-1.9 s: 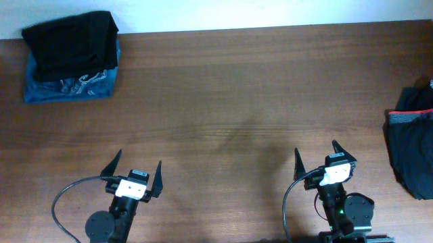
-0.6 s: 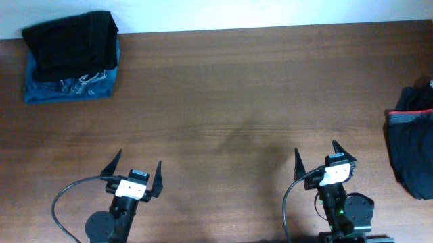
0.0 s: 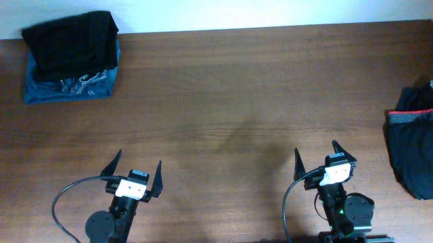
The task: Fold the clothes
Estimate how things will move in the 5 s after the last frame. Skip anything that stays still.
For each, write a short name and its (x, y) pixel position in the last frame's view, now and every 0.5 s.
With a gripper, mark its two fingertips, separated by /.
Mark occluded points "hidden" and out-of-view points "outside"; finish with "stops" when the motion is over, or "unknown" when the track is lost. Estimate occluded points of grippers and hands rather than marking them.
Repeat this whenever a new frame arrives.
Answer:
robot's right gripper: (296, 149)/(332, 141) (296, 149)/(332, 141) (277, 162)/(310, 138) (282, 159)/(317, 136) (337, 113)/(382, 113) (410, 104)/outside outside outside (430, 129)/outside (432, 133)/outside (430, 142)/outside

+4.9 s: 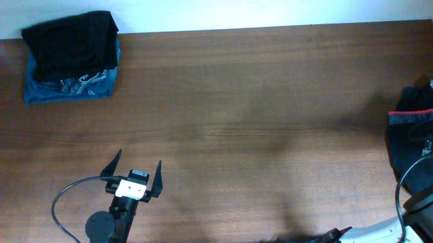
black leggings with red waistband: (413, 153) (413, 152) (414, 147) (417, 135) (411, 100) (343, 70) (253, 70) (225, 88) (208, 99) stops
robot's right gripper: (432, 142)/outside outside outside outside outside (368, 43)/(368, 43) (241, 55)/(251, 48) (211, 80)/(230, 69) (221, 91)/(241, 88) (196, 100)/(216, 90) (181, 118)/(200, 101)

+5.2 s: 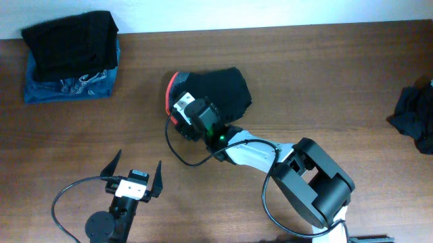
black leggings with red waistband: (208, 99) (208, 99) (209, 98) (215, 97) (239, 96) (255, 98) stops
robot's right gripper: (180, 119)/(198, 102) (188, 117)/(198, 108) (202, 104)/(202, 104) (258, 74)/(258, 74) (318, 79)/(318, 79) (329, 93)/(340, 93) (304, 93)/(332, 91) (243, 98)/(267, 91) (256, 97)/(274, 93) (260, 105)/(271, 102) (278, 97)/(278, 97)

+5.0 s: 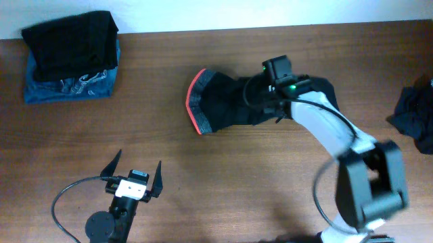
black leggings with red waistband: (258, 99) (263, 99) (275, 100) stops
robot's left gripper: (122, 152)/(159, 162) (122, 152)/(159, 162) (122, 152)/(159, 162) (122, 152)/(159, 162) (122, 152)/(159, 162) (151, 146)/(181, 168) (187, 104)/(202, 133) (200, 84)/(217, 98) (207, 87)/(230, 95) (184, 86)/(211, 90) (186, 93)/(213, 92)
robot's right gripper: (278, 97)/(278, 97) (312, 83)/(313, 83) (394, 90)/(394, 90) (387, 97)/(387, 97) (388, 93)/(388, 93) (384, 93)/(384, 93) (381, 95)/(381, 95) (379, 94)/(380, 94) stops

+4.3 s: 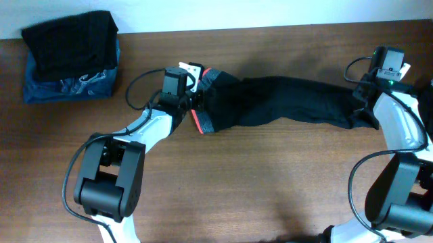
black leggings with red waistband: (277, 101) (278, 101) (278, 101) (278, 101) (273, 103) (262, 107) (254, 110) (248, 111) stops
robot's left gripper: (190, 86)/(216, 91) (183, 88)/(211, 91) (189, 98)/(215, 95) (201, 95)/(216, 93) (200, 99)/(200, 99) (169, 110)/(169, 110) (147, 115)/(147, 115) (133, 117)/(133, 117) (122, 121)/(143, 114) (120, 122)/(148, 113) (121, 122)/(149, 113)
robot's right gripper: (377, 94)/(378, 94) (377, 94)/(377, 94) (377, 94)/(377, 94) (377, 95)/(377, 95) (376, 95)/(377, 95) (374, 94)/(374, 94) (364, 96)/(364, 97) (367, 93)/(382, 100) (345, 92)/(364, 98) (288, 106)/(302, 104) (290, 115)/(304, 114)

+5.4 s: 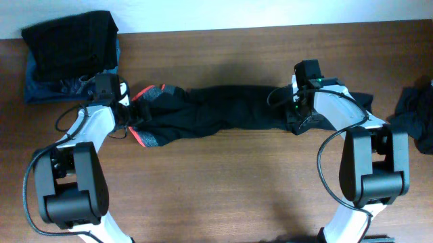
robot's left gripper: (121, 122)/(149, 113) (121, 123)/(149, 113) (121, 123)/(149, 113) (121, 123)/(149, 113) (121, 123)/(149, 113) (121, 122)/(149, 113) (142, 109)/(156, 108) (171, 121)/(171, 121) (170, 122)/(170, 122) (155, 121)/(155, 121) (144, 125)/(152, 124)
robot's right gripper: (290, 118)/(303, 117) (300, 116)/(300, 116) (332, 99)/(332, 99) (360, 98)/(360, 98) (374, 98)/(374, 98) (365, 93)/(399, 100) (343, 92)/(350, 93) (341, 108)/(341, 108) (344, 110)/(344, 110) (354, 111)/(354, 111) (354, 110)/(356, 111)

